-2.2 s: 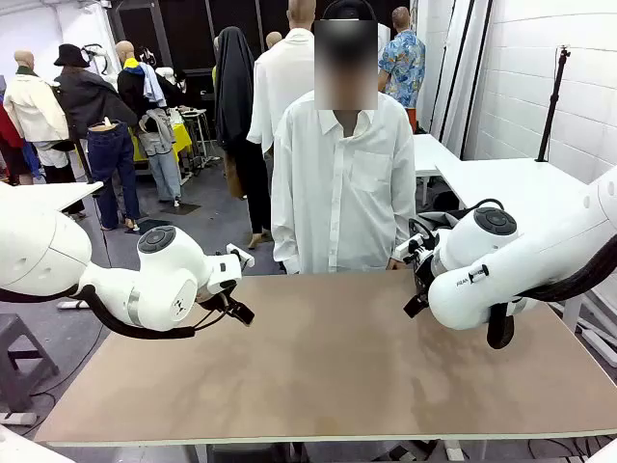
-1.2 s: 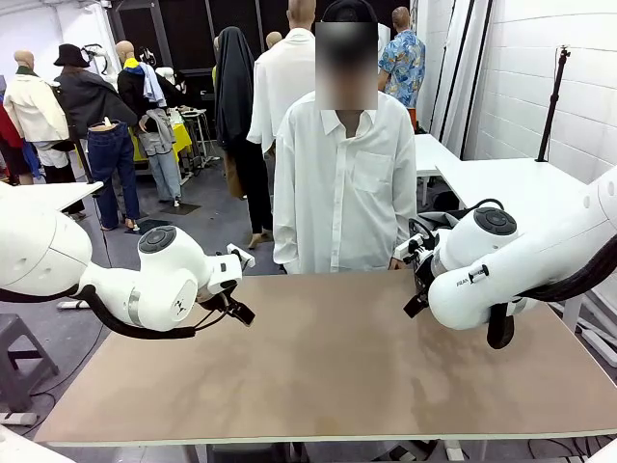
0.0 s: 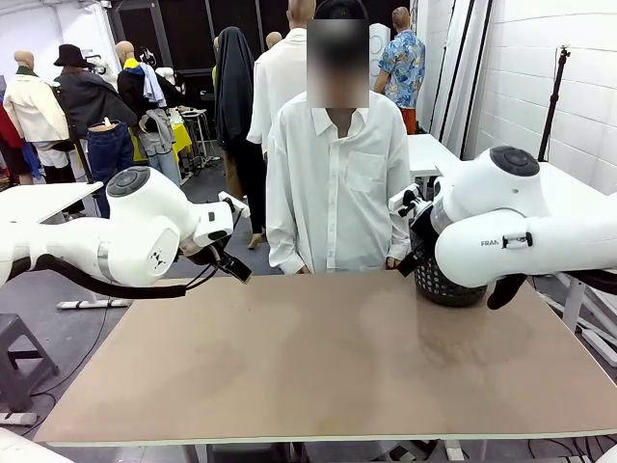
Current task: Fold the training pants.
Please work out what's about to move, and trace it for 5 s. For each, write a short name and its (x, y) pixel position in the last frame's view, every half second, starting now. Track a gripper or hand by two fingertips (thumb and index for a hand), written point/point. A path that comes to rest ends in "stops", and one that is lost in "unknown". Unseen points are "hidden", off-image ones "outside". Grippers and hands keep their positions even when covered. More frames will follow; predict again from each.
gray training pants: (454, 253) (454, 253) (454, 253) (454, 253) (454, 253) (453, 241) (400, 195) (310, 131) (310, 227) stops
left gripper: (247, 282)/(221, 263) (240, 269)/(214, 250) stops
right gripper: (401, 276)/(424, 256) (400, 260)/(423, 240) stops
hand on the left: (310, 275)/(305, 282) (315, 273)/(310, 280) (353, 214)/(348, 229) (412, 201)/(413, 214) (443, 227)/(448, 237) (446, 210)/(451, 220) (400, 147)/(402, 158) (324, 69)/(321, 81) (317, 181)/(317, 195) (310, 176)/(307, 184) (283, 158)/(282, 165)
hand on the right: (388, 266)/(391, 272) (380, 265)/(386, 271) (379, 264)/(384, 270) (379, 262)/(384, 270) (380, 260)/(383, 267) (382, 260)/(384, 267) (381, 250)/(383, 259) (378, 231)/(380, 245) (321, 178)/(328, 191) (336, 170)/(336, 177) (362, 184)/(364, 193)

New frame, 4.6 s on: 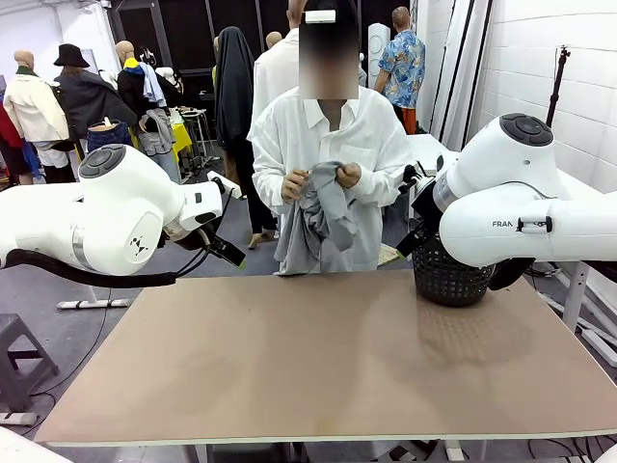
gray training pants: (314, 218) (314, 226) (301, 208) (306, 212) (308, 213) (305, 217) (315, 241) (313, 228) (311, 209) (313, 192) (315, 181)
hand on the left: (308, 175)/(305, 182) (277, 153)/(276, 161) (302, 126)/(300, 136) (294, 128)/(288, 139) (292, 129)/(282, 138) (276, 137)/(276, 147) (273, 178)/(271, 187) (254, 161)/(254, 173) (237, 110)/(239, 128) (234, 86)/(231, 104) (233, 78)/(230, 89)
hand on the right: (339, 168)/(337, 175) (367, 188)/(370, 198) (324, 173)/(323, 183) (343, 181)/(343, 191) (355, 189)/(358, 200) (365, 186)/(361, 198) (360, 191)/(363, 199) (361, 157)/(363, 169) (372, 105)/(374, 124) (377, 89)/(380, 111) (375, 84)/(376, 107)

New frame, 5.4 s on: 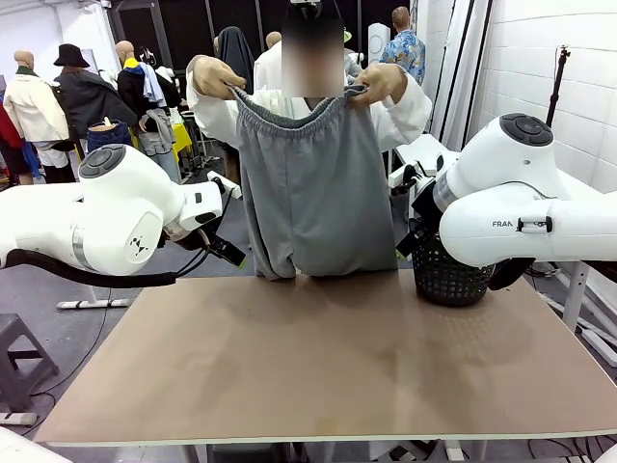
gray training pants: (316, 189) (325, 190) (329, 191) (324, 185) (318, 176) (310, 166) (304, 162) (299, 164) (301, 167) (309, 172) (310, 180)
hand on the left: (233, 95)/(245, 85) (276, 92)/(286, 77) (298, 89)/(308, 79) (293, 83)/(305, 74) (297, 72)/(307, 73) (308, 56)/(313, 70) (305, 44)/(310, 59) (292, 37)/(298, 52) (291, 46)/(297, 61) (298, 66)/(303, 80) (286, 84)/(291, 97)
hand on the right: (354, 83)/(348, 101) (341, 83)/(331, 100) (330, 85)/(321, 95) (327, 81)/(317, 91) (333, 91)/(329, 101) (346, 148)/(349, 159) (350, 211)/(348, 223) (355, 229)/(349, 241) (345, 185)/(339, 198) (327, 100)/(321, 112) (319, 81)/(314, 95)

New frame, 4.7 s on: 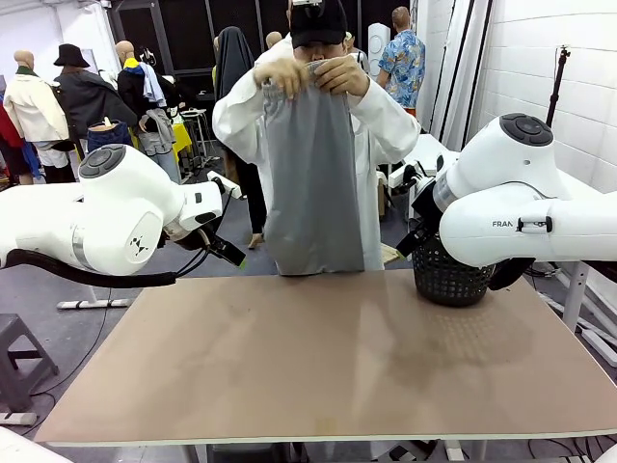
gray training pants: (311, 174) (309, 184) (302, 187) (281, 173) (293, 173) (297, 176) (304, 178) (311, 195) (313, 205) (314, 211) (315, 215)
left gripper: (242, 266)/(216, 246) (242, 266)/(216, 246) (242, 266)/(216, 246) (242, 266)/(216, 246) (242, 266)/(216, 246) (242, 266)/(216, 246) (242, 266)/(216, 246) (243, 266)/(216, 246) (237, 269)/(215, 246) (231, 272)/(215, 245) (225, 274)/(215, 245)
right gripper: (399, 257)/(422, 236) (399, 257)/(422, 236) (399, 257)/(422, 236) (399, 257)/(422, 236) (399, 257)/(422, 236) (399, 257)/(422, 236) (399, 257)/(422, 236) (399, 257)/(422, 236) (403, 258)/(423, 235) (409, 259)/(423, 233) (413, 259)/(423, 231)
hand on the left: (301, 74)/(306, 88) (276, 91)/(281, 103) (296, 94)/(300, 106) (276, 68)/(280, 82) (298, 69)/(303, 83) (306, 75)/(310, 89) (313, 77)/(317, 93) (323, 106)/(327, 122) (326, 121)/(329, 137) (326, 130)/(330, 147) (327, 137)/(331, 154)
hand on the right: (319, 66)/(314, 78) (318, 92)/(314, 106) (313, 94)/(306, 108) (361, 98)/(372, 110) (369, 200)/(371, 210) (374, 223)/(377, 232) (394, 234)/(396, 244) (403, 242)/(404, 253) (401, 248)/(402, 259) (397, 254)/(398, 263) (394, 258)/(395, 267)

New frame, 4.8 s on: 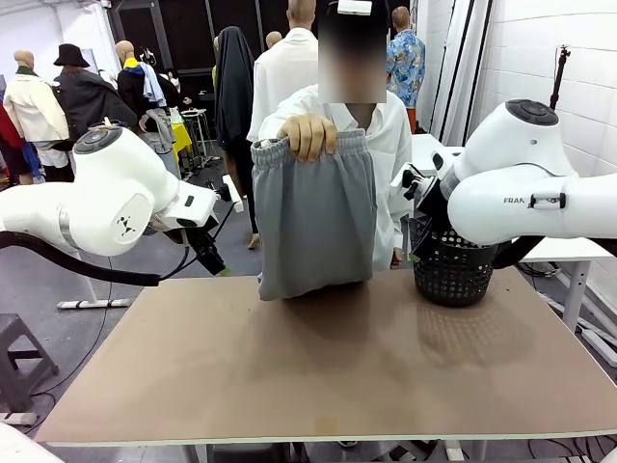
left gripper: (227, 274)/(214, 245) (224, 275)/(216, 244) (221, 276)/(219, 243) (222, 276)/(223, 242) (236, 272)/(236, 238) (244, 266)/(241, 232) (249, 260)/(245, 227) (256, 257)/(252, 224) (263, 256)/(259, 223) (269, 252)/(264, 219) (275, 248)/(269, 215)
right gripper: (412, 259)/(423, 231) (415, 258)/(422, 229) (419, 257)/(421, 227) (419, 256)/(417, 224) (404, 255)/(400, 223) (399, 257)/(395, 224) (394, 254)/(391, 221) (389, 252)/(384, 219) (383, 251)/(377, 219) (378, 250)/(373, 218) (373, 246)/(370, 212)
hand on the left: (327, 136)/(331, 152) (328, 139)/(332, 156) (329, 142)/(333, 159) (329, 144)/(332, 161) (324, 145)/(327, 163) (322, 147)/(326, 166) (324, 148)/(327, 167) (326, 149)/(329, 167) (330, 150)/(334, 169) (334, 152)/(336, 172) (333, 154)/(336, 174)

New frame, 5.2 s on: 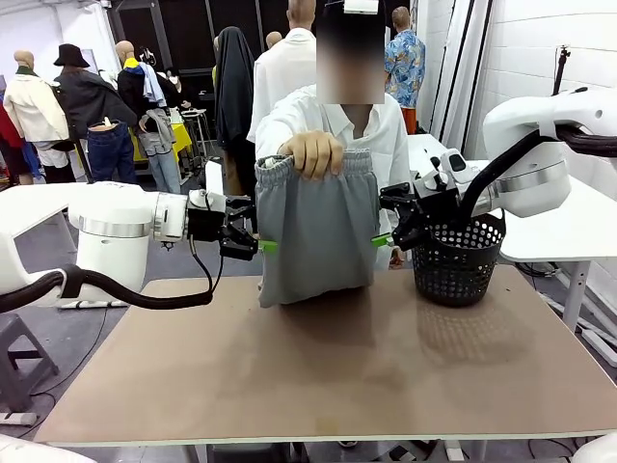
left gripper: (278, 247)/(271, 213) (284, 231)/(277, 198) (292, 222)/(281, 191) (295, 216)/(285, 191) (298, 206)/(294, 196) stops
right gripper: (371, 242)/(368, 209) (360, 231)/(359, 198) (352, 216)/(354, 186) (351, 212)/(352, 187) (344, 199)/(346, 189) (342, 192)/(344, 189) stops
hand on the left: (333, 154)/(335, 175) (334, 154)/(336, 174) (334, 151)/(338, 171) (335, 150)/(338, 170) (336, 150)/(339, 169) (337, 151)/(340, 170) (337, 150)/(341, 170) (312, 180)/(316, 196) (287, 210)/(290, 222) outside outside

